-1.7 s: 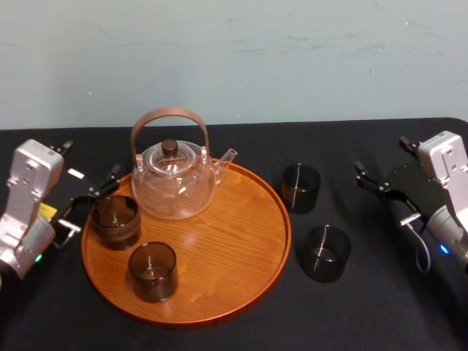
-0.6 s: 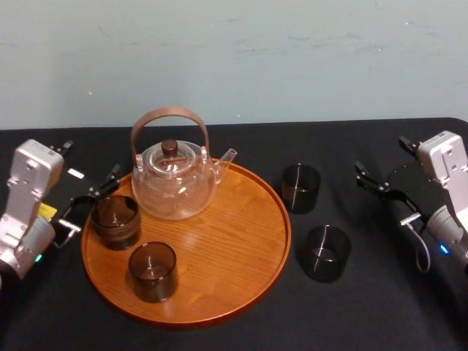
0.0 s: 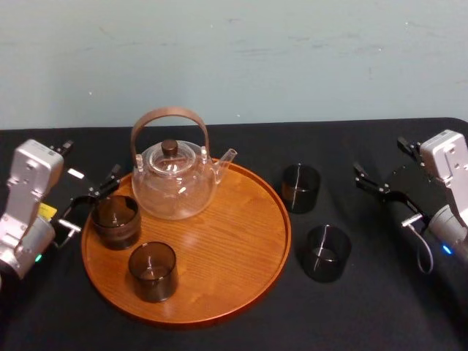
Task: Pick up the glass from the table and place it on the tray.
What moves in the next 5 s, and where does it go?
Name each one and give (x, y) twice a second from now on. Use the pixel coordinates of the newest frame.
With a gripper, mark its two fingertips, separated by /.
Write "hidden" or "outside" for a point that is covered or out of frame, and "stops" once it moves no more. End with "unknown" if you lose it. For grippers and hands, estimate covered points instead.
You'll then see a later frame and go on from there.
robot's right gripper: (358, 162)/(399, 140) (368, 185)/(408, 160) (370, 198)/(408, 171) (364, 233)/(397, 201) (361, 262)/(391, 228) (352, 272)/(381, 237) (339, 269)/(368, 237) (333, 267)/(361, 237) (319, 266)/(346, 236) (313, 257)/(340, 228) (308, 253)/(333, 226)

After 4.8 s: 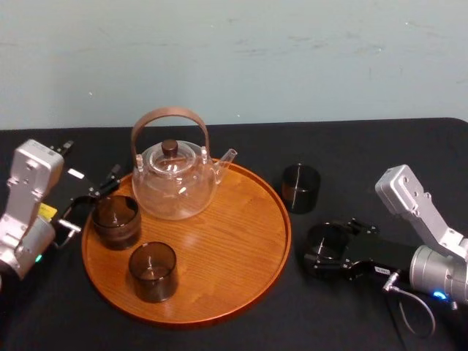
smoky glass cup: (326, 251) (325, 242) (324, 234) (317, 228) (289, 233) (260, 239) (236, 245) (233, 254) (233, 258) (233, 261) (233, 263)
robot's right gripper: (307, 255)/(334, 225) (309, 253)/(333, 226) (310, 252)/(334, 225) (303, 225)/(326, 196) (269, 219)/(290, 186) (234, 238)/(253, 202) (219, 254)/(235, 218) (216, 263)/(232, 227) (217, 266)/(233, 231) (217, 268)/(234, 231) (244, 262)/(262, 223)

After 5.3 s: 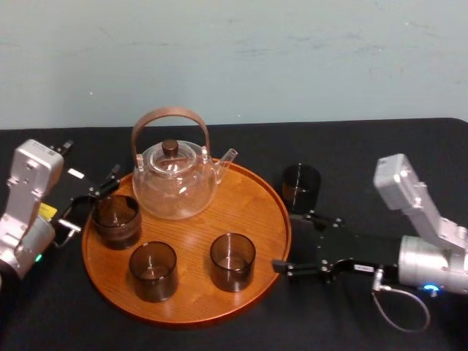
robot's right gripper: (271, 260)/(288, 220) (313, 222)/(340, 191) (333, 198)/(366, 178) (328, 203)/(361, 185) (316, 195)/(347, 177) (304, 195)/(334, 177) (295, 188)/(325, 170) (288, 186)/(318, 168) (285, 185)/(314, 167) stops

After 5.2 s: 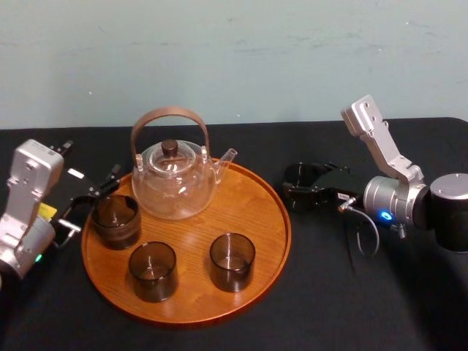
smoky glass cup: (302, 187) (303, 171) (286, 158) (261, 164) (246, 177) (244, 189) (244, 198) (246, 203) stops
robot's right gripper: (286, 184)/(313, 168) (288, 167)/(315, 150) (273, 153)/(299, 133) (243, 165)/(268, 142) (230, 179)/(253, 154) (228, 192)/(250, 167) (230, 200)/(252, 175) (232, 206)/(254, 180) (232, 207)/(255, 180) (232, 207)/(256, 179) (240, 206)/(264, 178)

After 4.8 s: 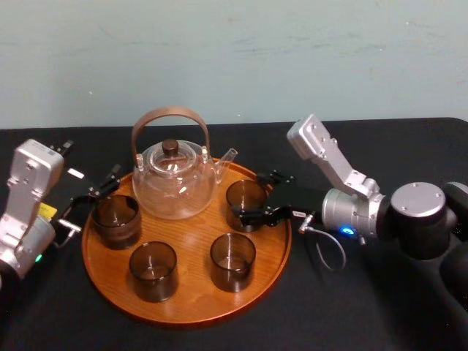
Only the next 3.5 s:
robot's right gripper: (233, 206)/(258, 178) (256, 208)/(280, 178) (293, 202)/(319, 172) (325, 164)/(361, 142) (337, 152)/(377, 138) (336, 158)/(376, 145) stops

